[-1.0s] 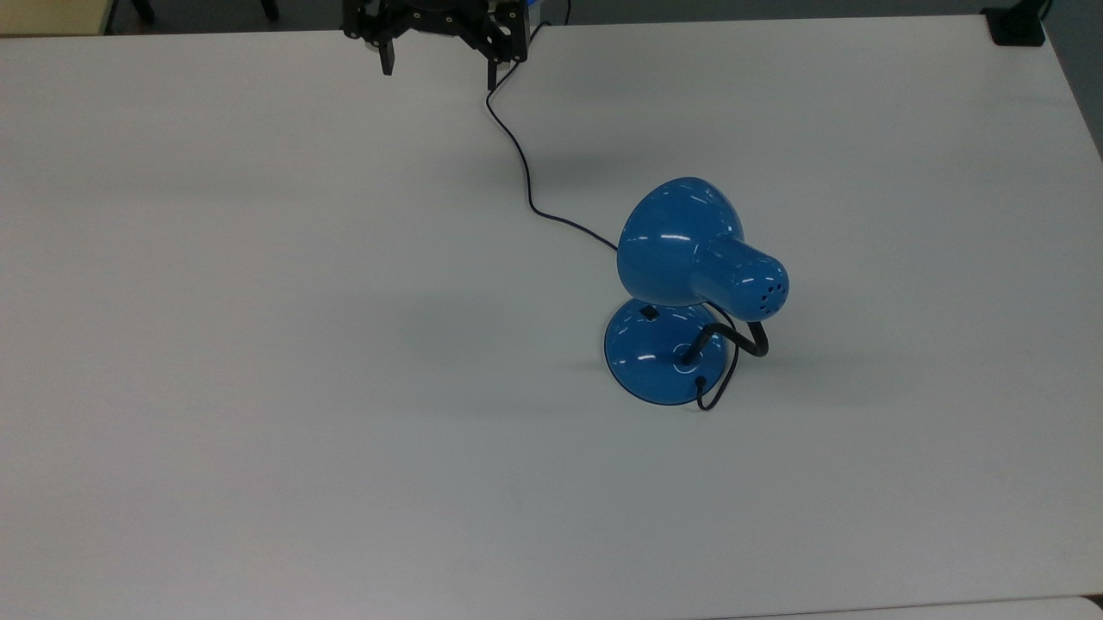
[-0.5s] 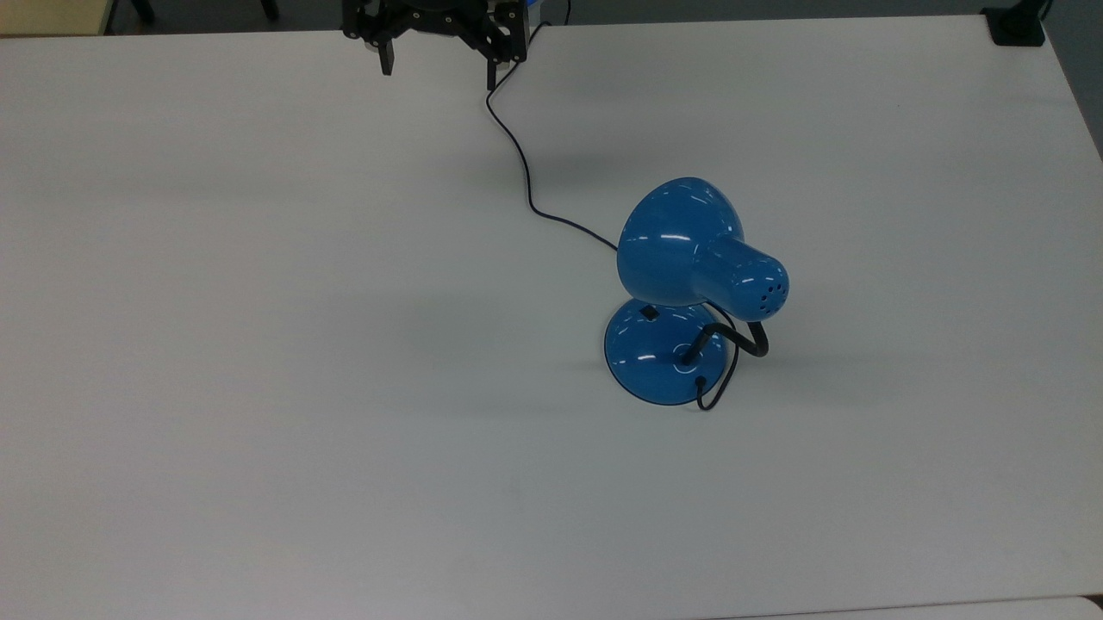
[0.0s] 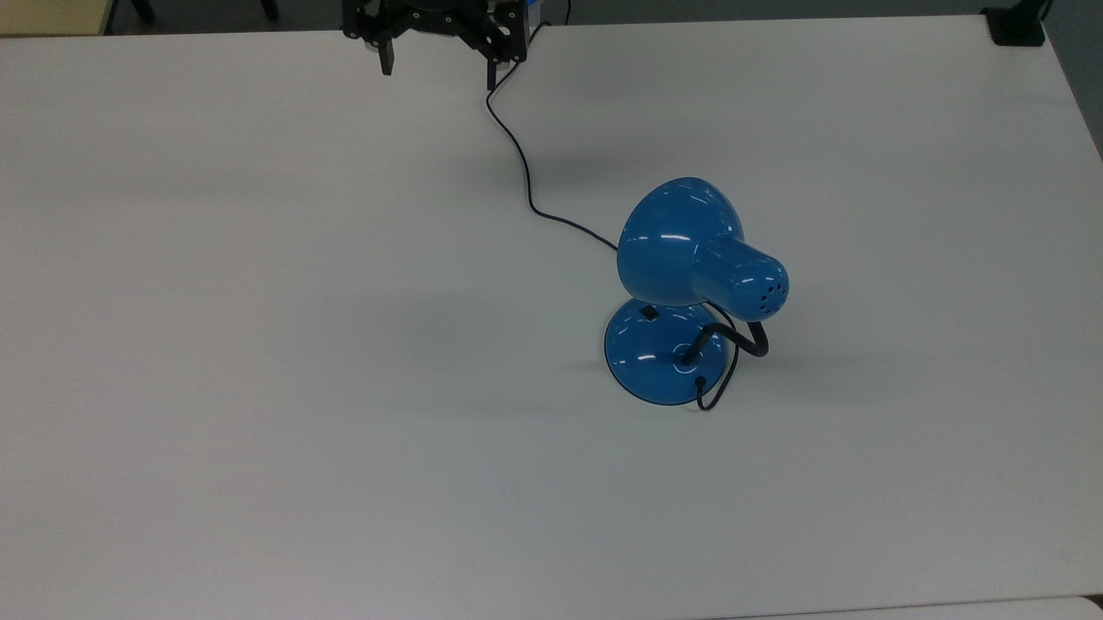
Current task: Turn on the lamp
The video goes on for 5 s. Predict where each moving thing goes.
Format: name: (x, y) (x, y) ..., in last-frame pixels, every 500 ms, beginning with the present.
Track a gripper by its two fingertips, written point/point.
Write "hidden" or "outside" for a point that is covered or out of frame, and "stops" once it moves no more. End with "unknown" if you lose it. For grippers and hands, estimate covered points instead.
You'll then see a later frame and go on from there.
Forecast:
black two-finger gripper: (388, 72)/(491, 86) (398, 82)/(481, 92) (432, 95)/(449, 98) (459, 118)/(467, 119) (516, 173)/(523, 173) (572, 234)/(579, 236) (613, 281)/(620, 281) (638, 300)/(645, 300) (645, 314)/(651, 314) (645, 321)/(652, 321) (622, 299)/(629, 299)

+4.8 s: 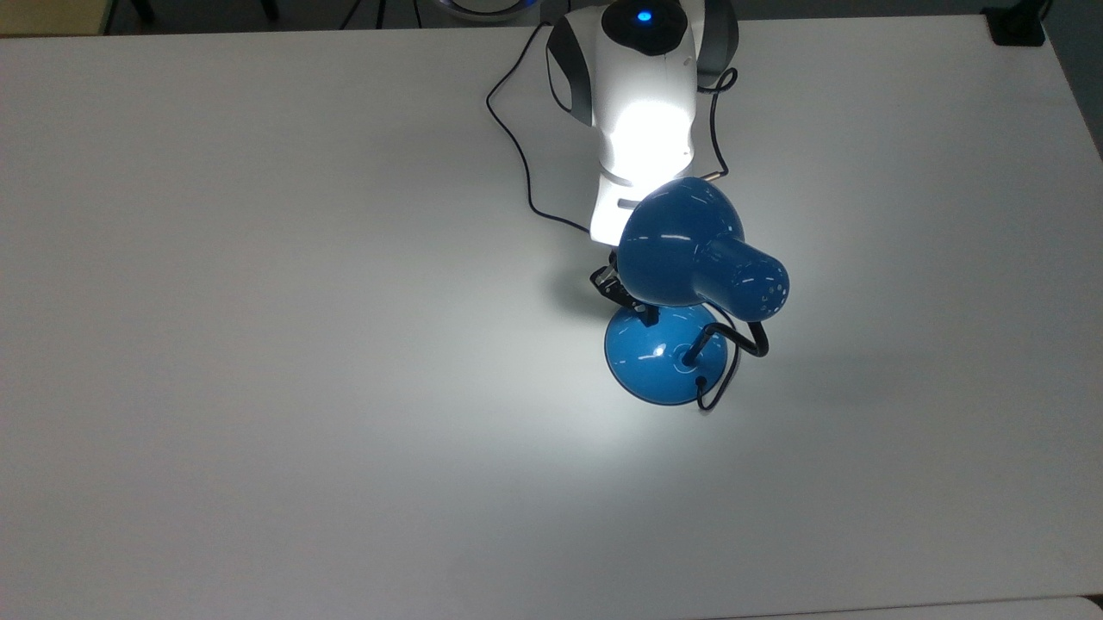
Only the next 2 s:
black two-finger gripper: (646, 322)/(653, 322) (580, 260)/(588, 260) (508, 196)/(525, 196) (434, 134)/(485, 138) (402, 100)/(502, 114)

